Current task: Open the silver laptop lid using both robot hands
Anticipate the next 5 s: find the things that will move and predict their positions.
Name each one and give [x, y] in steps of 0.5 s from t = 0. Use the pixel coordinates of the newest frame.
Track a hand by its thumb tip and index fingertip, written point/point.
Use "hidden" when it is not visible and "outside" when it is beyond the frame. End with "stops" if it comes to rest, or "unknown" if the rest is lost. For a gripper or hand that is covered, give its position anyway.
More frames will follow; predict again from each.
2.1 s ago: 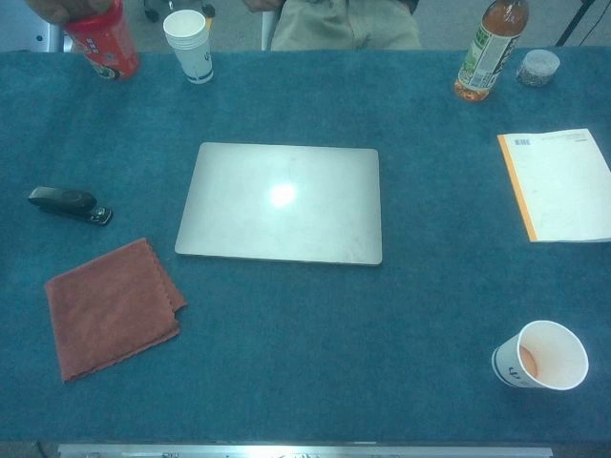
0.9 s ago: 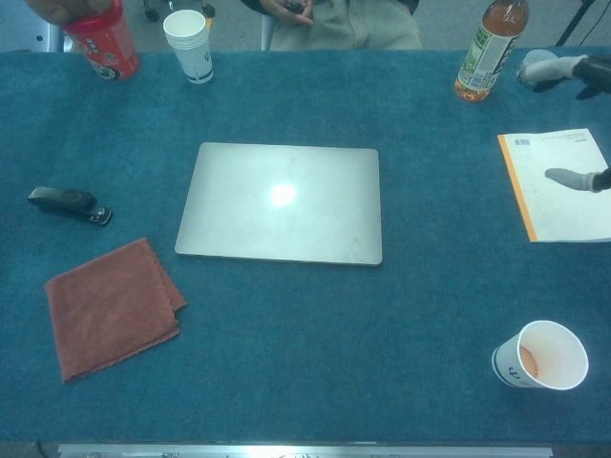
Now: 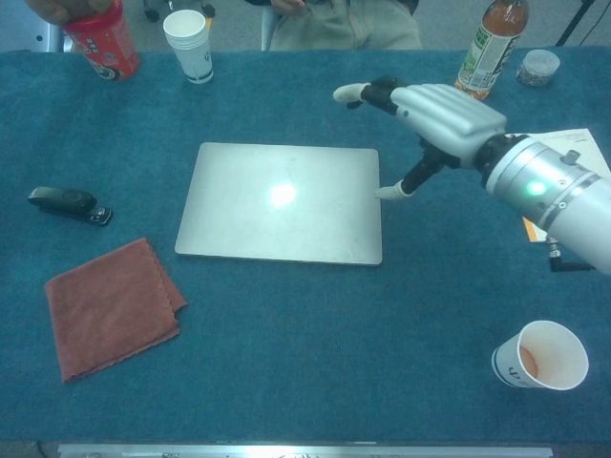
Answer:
silver laptop: [284, 203] [284, 203] [284, 203] [284, 203] [284, 203] [284, 203] [283, 198] [282, 190] [284, 176] [284, 173] [285, 171]
keys with black fob: hidden [290, 6] [292, 10] [294, 18] [292, 22] [289, 24] hidden hidden [260, 27] [266, 29] [271, 32]
left robot hand: outside outside outside outside outside outside outside outside outside [0, 219]/[8, 186] [42, 231]/[84, 207]
right robot hand: [377, 194]/[335, 95] [326, 222]/[277, 124] [294, 248]/[240, 158] [274, 269]/[219, 187] [272, 268]/[219, 190] [269, 267]/[217, 190] [264, 254]/[215, 185] [259, 236]/[215, 178] [261, 199]/[215, 139] [262, 184]/[215, 123] [264, 177]/[218, 114]
human hand: [303, 2]/[301, 10] [300, 2]/[295, 15] [300, 8]/[305, 16] [290, 23]/[308, 21] [292, 15]/[316, 15] [294, 10]/[316, 10] [283, 6]/[292, 9] [265, 3]/[259, 10] [259, 9]/[261, 20] [264, 13]/[277, 29] [262, 37]/[268, 44]

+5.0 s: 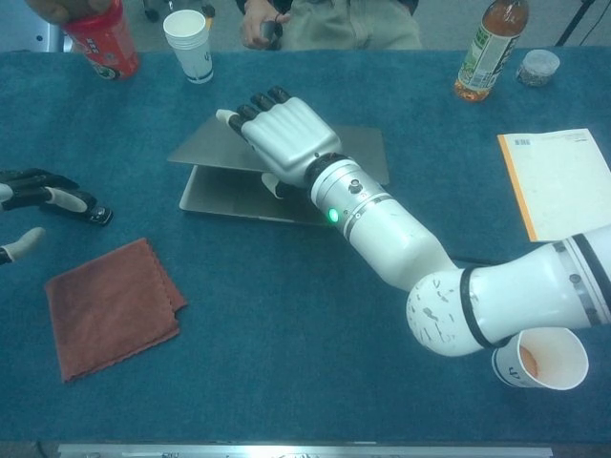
silver laptop: [285, 171] [286, 169] [286, 167] [288, 165] [290, 165] [290, 166] [291, 166] [291, 166] [292, 147] [291, 120] [293, 109]
keys with black fob: [271, 32] [250, 33] hidden [259, 31] [250, 33] [226, 34] [264, 21] [266, 33] [251, 23] [211, 12] hidden
left robot hand: [42, 231]/[84, 207] [96, 238]/[139, 213] [131, 237]/[172, 214] [150, 234]/[192, 211] [168, 236]/[210, 215] [185, 239]/[226, 221] [191, 240]/[229, 224] [191, 240]/[228, 224] stops
right robot hand: [264, 177]/[218, 114] [265, 172]/[219, 111] [264, 167]/[219, 105] [268, 153]/[226, 90] [272, 149]/[230, 86] [271, 149]/[229, 86] [274, 144]/[232, 80] [284, 130]/[243, 64] [315, 94]/[279, 28] [356, 55]/[323, 0] [376, 40]/[348, 0]
human hand: [262, 37]/[268, 44] [256, 15]/[241, 21] [276, 12]/[270, 24] [257, 16]/[258, 36] [247, 13]/[240, 33] [215, 16]/[227, 26] [258, 11]/[272, 27] [261, 41]/[251, 46] [249, 18]/[251, 33] [210, 11]/[230, 24] outside

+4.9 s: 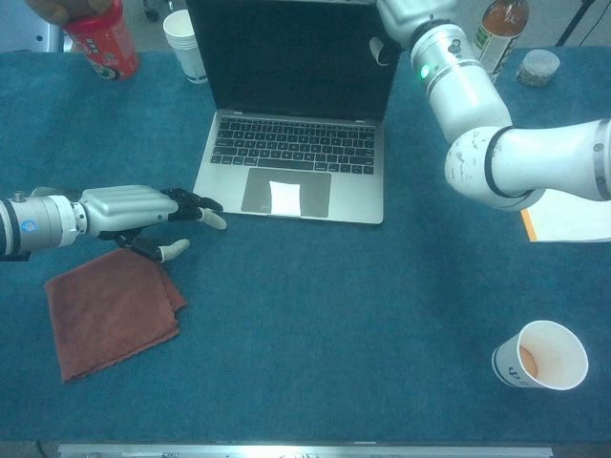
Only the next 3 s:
left robot hand: [187, 242]/[224, 226] [186, 241]/[223, 226] [159, 225]/[204, 197] [96, 165]/[138, 131] [37, 136]/[74, 95] outside outside
right robot hand: [373, 41]/[346, 0] [385, 35]/[359, 0] [376, 32]/[357, 0] [469, 23]/[458, 0] [555, 46]/[544, 0] outside outside

